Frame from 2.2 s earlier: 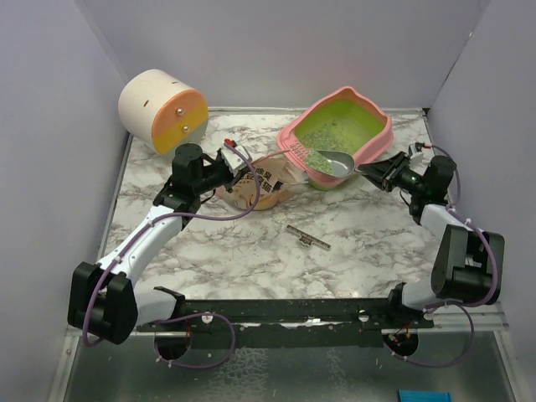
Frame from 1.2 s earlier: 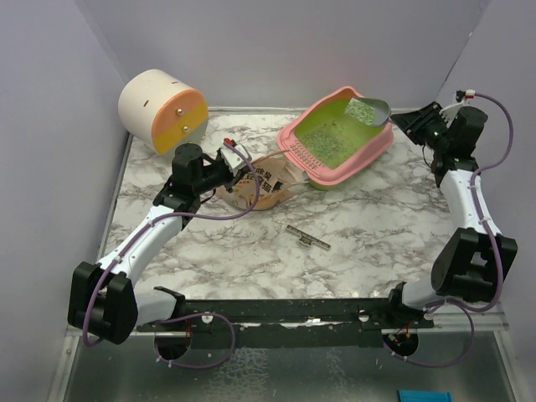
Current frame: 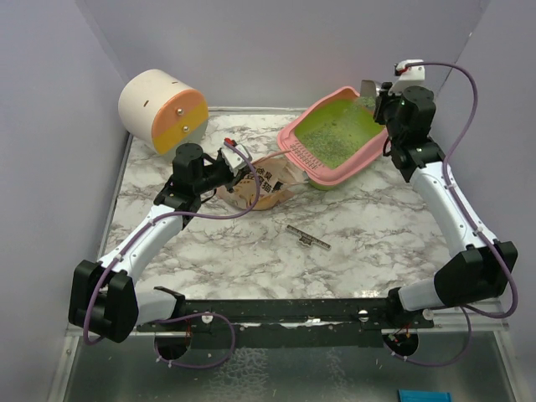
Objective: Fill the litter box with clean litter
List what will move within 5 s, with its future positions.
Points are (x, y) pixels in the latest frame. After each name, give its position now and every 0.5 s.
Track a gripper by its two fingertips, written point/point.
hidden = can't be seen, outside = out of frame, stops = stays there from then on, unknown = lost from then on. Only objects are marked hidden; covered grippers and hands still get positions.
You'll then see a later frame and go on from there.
grey metal scoop: (372, 92) (354, 103) (323, 123) (307, 166) (289, 174) (281, 177) hidden hidden hidden hidden (284, 174)
robot's right gripper: (380, 97)/(388, 97) (361, 101)/(369, 99) (335, 122)/(342, 120) (322, 159)/(328, 157) (301, 165)/(306, 163) (278, 166)/(283, 164) (266, 173)/(271, 171) (256, 178)/(260, 177) (260, 185)/(263, 186) (273, 180)/(275, 182) (300, 171)/(301, 173)

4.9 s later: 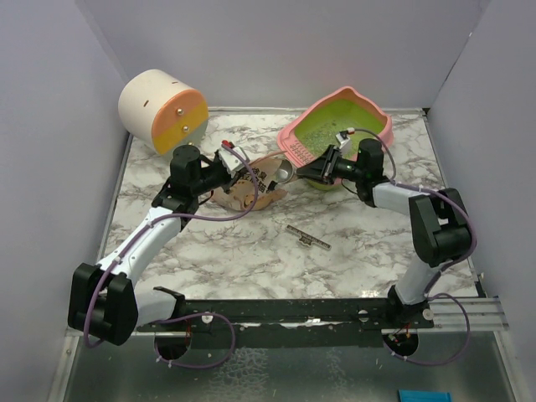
grey metal scoop: (281, 174) (298, 174) (317, 164) (340, 133) (356, 109) (366, 97) (369, 80) (348, 90) hidden (336, 126) (333, 161)
robot's left gripper: (251, 167)/(251, 168) (250, 166)/(250, 167) (249, 165)/(250, 166) (249, 165)/(250, 166) (249, 165)/(250, 166) (250, 166)/(250, 166) (250, 166)/(250, 167) (250, 166)/(250, 167) (250, 166)/(250, 167) (248, 165)/(249, 165) (241, 153)/(249, 162)
robot's right gripper: (298, 171)/(300, 173) (320, 175)/(321, 179) (341, 169)/(341, 173) (364, 146)/(364, 149) (382, 120)/(385, 124) (385, 105)/(390, 108) (387, 88)/(394, 89) (353, 99)/(360, 97) (352, 105)/(360, 102) (349, 130)/(356, 128) (349, 164)/(356, 162)

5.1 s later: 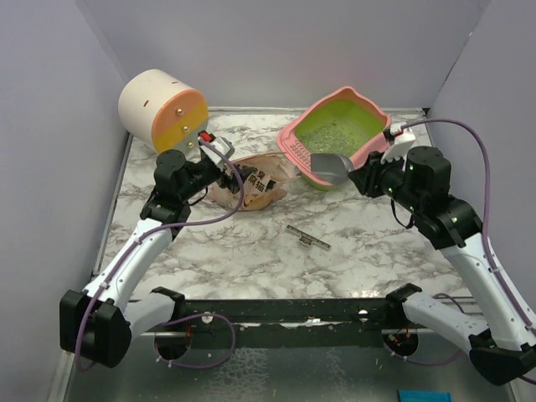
grey metal scoop: (332, 168) (339, 208) (345, 224) (345, 234) stops
tan printed litter bag: (253, 182) (253, 182) (253, 182) (253, 182) (253, 182) (251, 179) (249, 175) (246, 174) (245, 174) (246, 176) (249, 179)
robot's left gripper: (233, 143)/(254, 166) (218, 141)/(245, 163) (214, 146)/(242, 166) (217, 147)/(244, 168) (228, 140)/(252, 163) (238, 150)/(241, 153) (228, 150)/(228, 151) (224, 150)/(225, 150) (224, 151)/(225, 152) (225, 152)/(225, 153) (229, 161)/(230, 162)
robot's right gripper: (350, 173)/(357, 171) (354, 217)/(360, 217) (360, 213)/(371, 215) (346, 211)/(359, 212) (314, 182)/(323, 179) (292, 180)/(297, 172) (286, 180)/(289, 171) (281, 174)/(283, 164) (280, 167)/(282, 157) (283, 170)/(283, 168) (313, 169)/(313, 169)

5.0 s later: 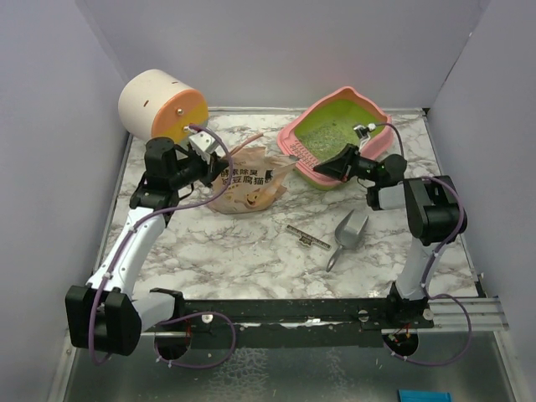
robot's left gripper: (229, 161)/(229, 161) (225, 157)/(226, 158) (227, 161)/(227, 161) (222, 159)/(227, 162) (211, 168)/(225, 174) (222, 162)/(223, 163) (216, 163)/(217, 163) (217, 184)/(218, 184) (210, 159)/(222, 164) (239, 169)/(248, 186) (251, 165)/(257, 185)
robot's right gripper: (313, 169)/(313, 168) (305, 165)/(303, 159) (292, 166)/(289, 158) (278, 166)/(278, 166) (282, 170)/(281, 169) (282, 170)/(281, 169) (289, 173)/(289, 173) (287, 170)/(288, 170) (289, 175)/(290, 175) stops

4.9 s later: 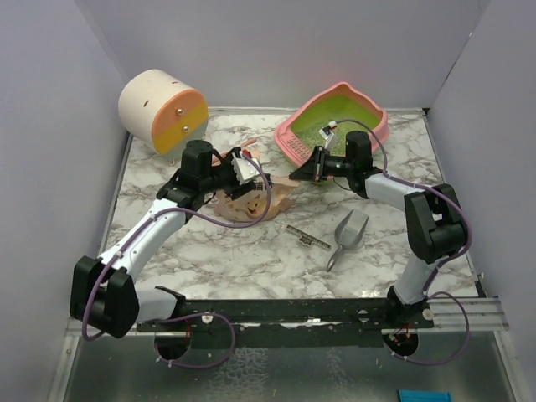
long grey bag clip: (308, 238) (308, 238) (308, 238) (308, 238) (308, 238) (308, 238) (308, 238) (308, 238) (308, 238) (307, 236) (299, 223)
robot's left gripper: (250, 163)/(257, 183) (256, 178)/(259, 195) (254, 191)/(254, 192) (254, 192)/(254, 193) (252, 184)/(252, 184) (255, 177)/(255, 178) (255, 172)/(257, 175) (256, 158)/(259, 163) (249, 141)/(256, 148) (246, 148)/(253, 155) (248, 161)/(257, 170)
robot's right gripper: (289, 177)/(290, 177) (289, 178)/(290, 179) (290, 183)/(297, 175) (280, 192)/(285, 175) (284, 183)/(285, 181) (288, 192)/(297, 180) (298, 242)/(309, 232) (299, 240)/(312, 230) (299, 249)/(310, 238) (305, 235)/(306, 233) (302, 215)/(303, 213)

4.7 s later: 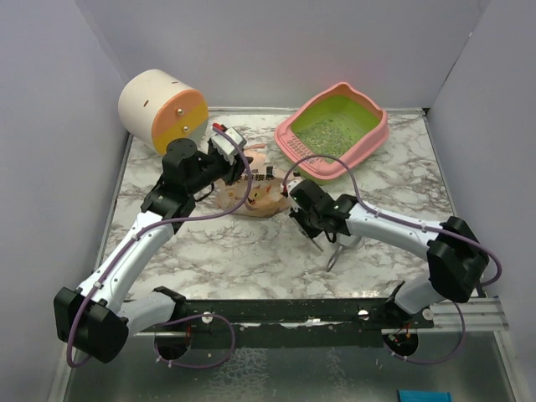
long grey bag clip: (307, 234) (293, 215) (283, 212) (281, 216) (280, 213) (280, 212) (280, 213) (280, 210) (279, 192) (276, 169) (272, 171)
robot's left gripper: (246, 150)/(253, 158) (249, 172)/(262, 191) (260, 193)/(260, 218) (263, 188)/(262, 209) (264, 198)/(264, 200) (264, 201)/(263, 202) (264, 200)/(263, 202) (263, 198)/(263, 199) (247, 159)/(260, 180) (235, 164)/(247, 187) (240, 175)/(240, 177)
robot's right gripper: (307, 228)/(308, 227) (295, 213)/(296, 211) (288, 207)/(289, 206) (290, 210)/(290, 208) (289, 205)/(289, 203) (288, 210)/(292, 192) (289, 217)/(290, 198) (284, 209)/(284, 206) (288, 179)/(289, 176) (290, 169)/(291, 167) (297, 170)/(298, 167)

